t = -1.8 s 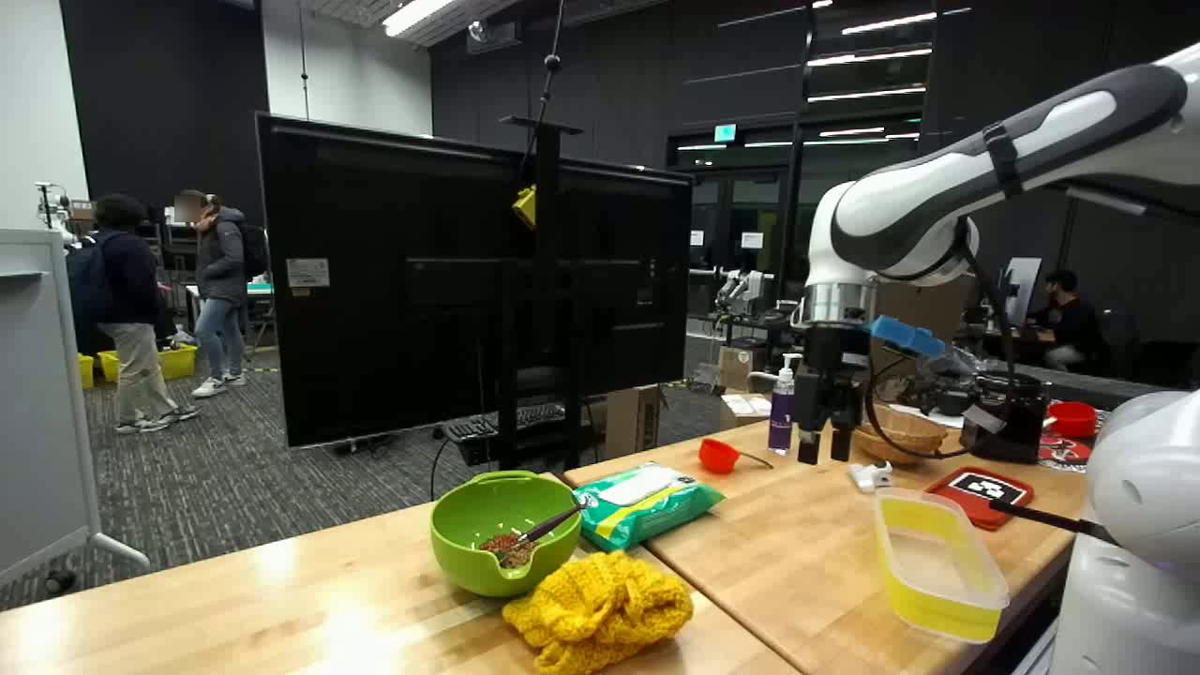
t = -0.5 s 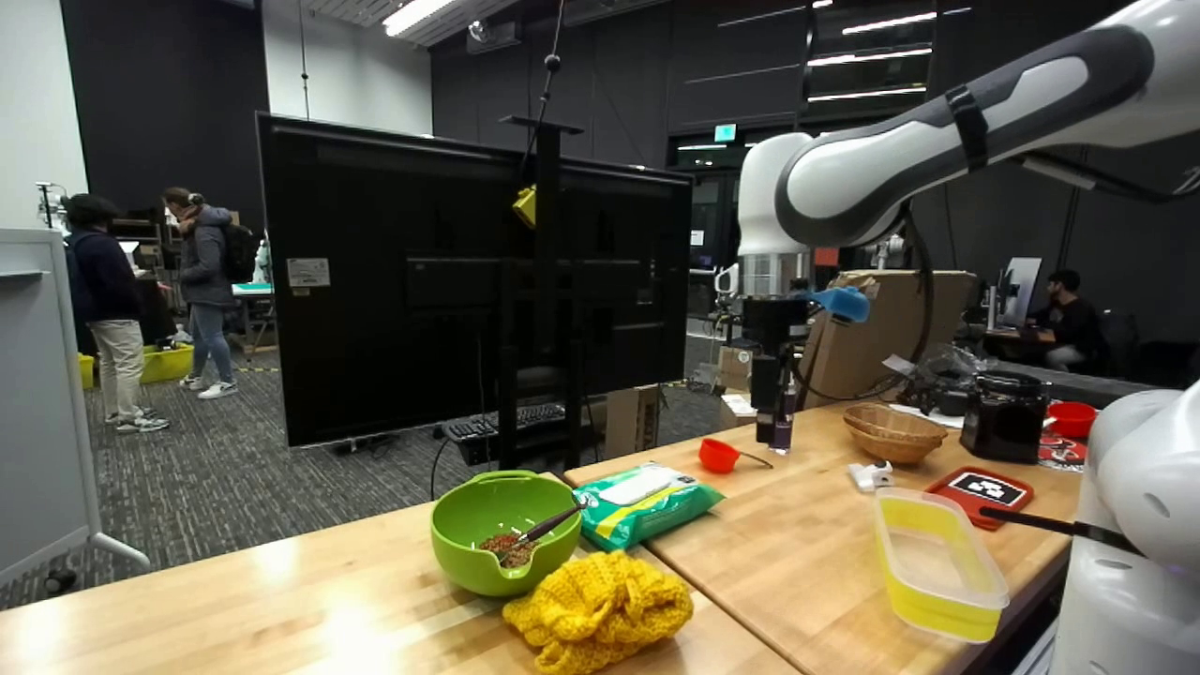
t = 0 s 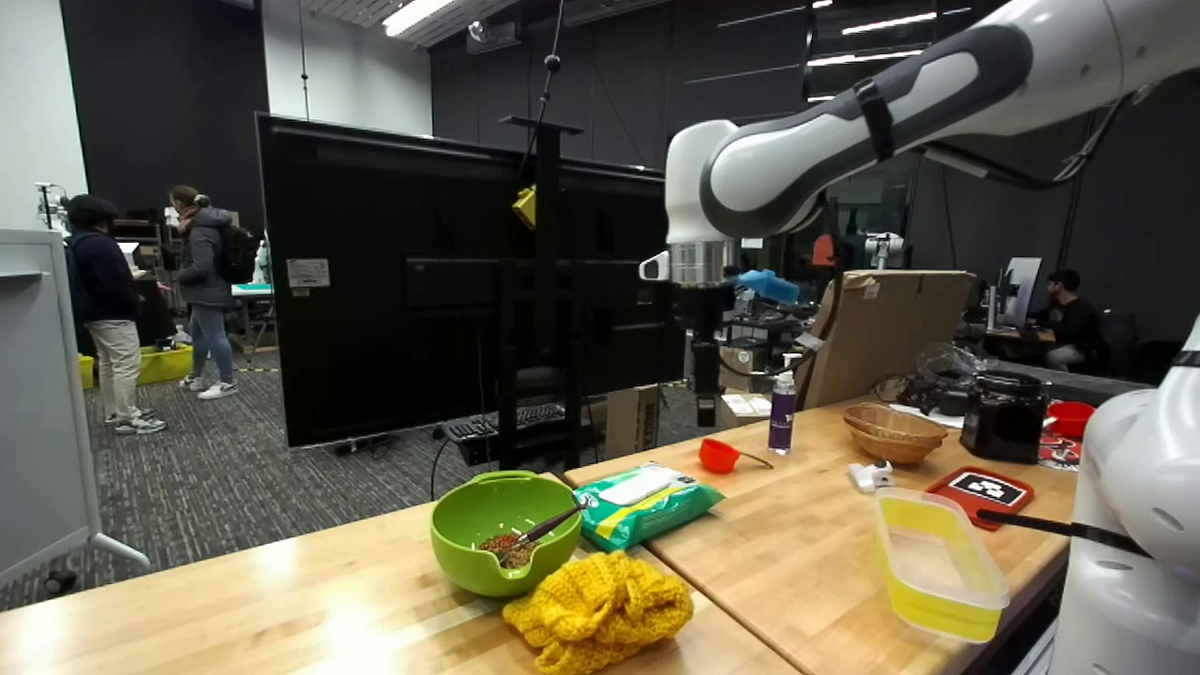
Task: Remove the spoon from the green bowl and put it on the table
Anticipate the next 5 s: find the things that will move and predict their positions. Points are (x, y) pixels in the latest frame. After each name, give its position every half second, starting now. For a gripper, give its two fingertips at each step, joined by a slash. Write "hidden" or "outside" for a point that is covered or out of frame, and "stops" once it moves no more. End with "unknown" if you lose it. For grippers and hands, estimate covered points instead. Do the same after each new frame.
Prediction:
gripper: (702, 402)/(705, 424) (613, 415)/(631, 433) (565, 430)/(587, 448) (523, 462)/(542, 482) (511, 473)/(524, 497) (518, 472)/(518, 497) (546, 481)/(537, 506) (557, 495)/(541, 519) (562, 508)/(543, 531) (564, 512)/(545, 534) (564, 527)/(556, 537)

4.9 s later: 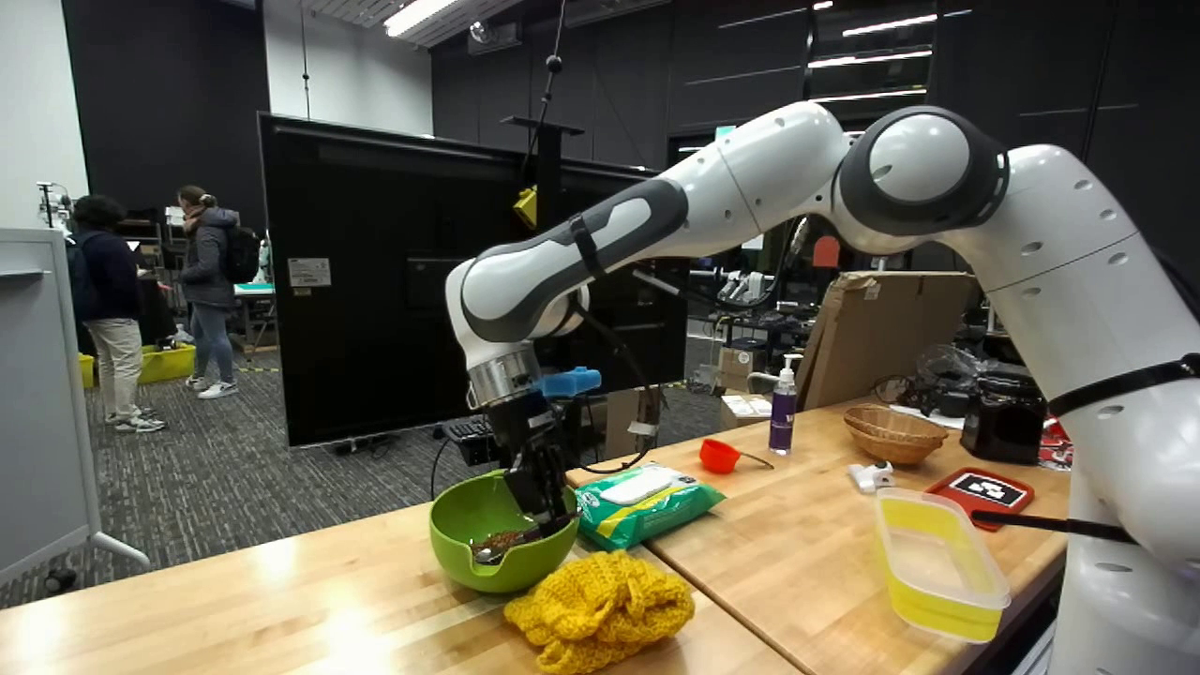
spoon with purple handle: (531, 534) (553, 527) (572, 498) (592, 464) (611, 429) (608, 410) (608, 392) (630, 383) (668, 405) (716, 468) (755, 526)
gripper: (563, 526)/(554, 537) (589, 514)/(587, 517) (625, 471)/(624, 473) (642, 435)/(641, 437) (641, 400)/(641, 402) (631, 386)/(630, 388) (640, 365)/(638, 367) (664, 358)/(661, 360) (698, 392)/(694, 394) (750, 458)/(746, 460) (799, 523)/(795, 525)

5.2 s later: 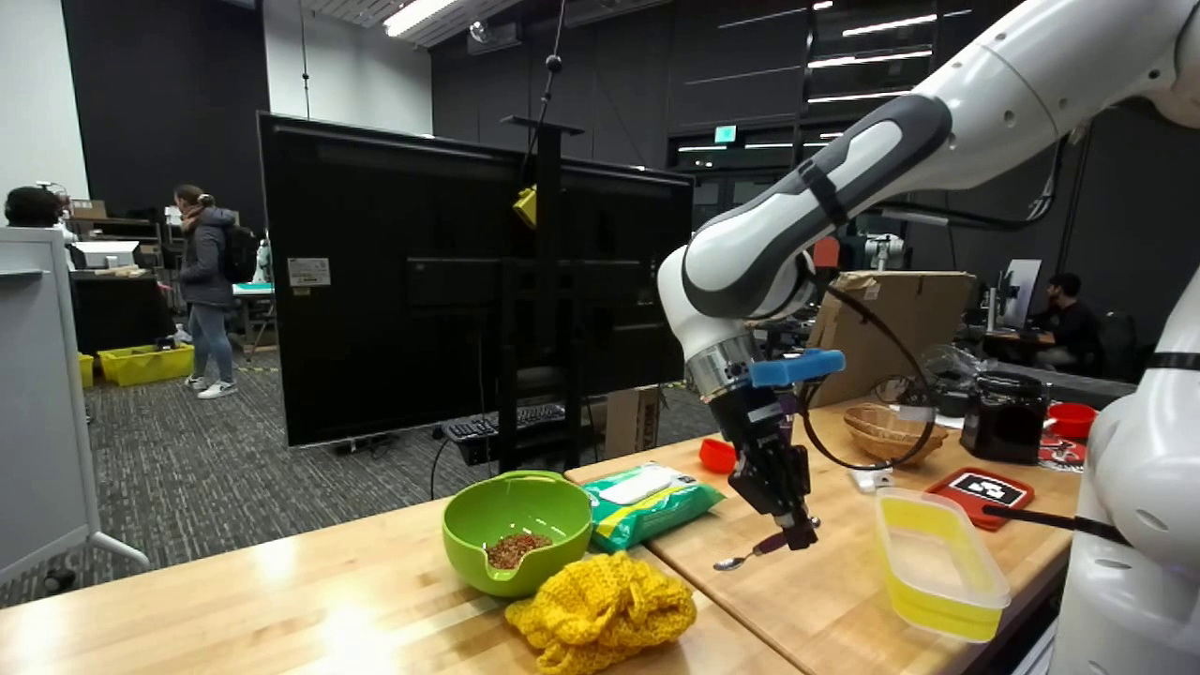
spoon with purple handle: (769, 546) (775, 531) (781, 516) (789, 508) (791, 521) (782, 545) (773, 561) (773, 565) stops
gripper: (806, 542)/(802, 545) (785, 554)/(783, 557) (817, 527)/(815, 529) (829, 509)/(827, 511) (835, 524)/(833, 526) (816, 559)/(813, 560) (816, 579)/(807, 581) (828, 572)/(806, 578) (838, 520)/(810, 532) (836, 461)/(803, 476) (846, 424)/(804, 442)

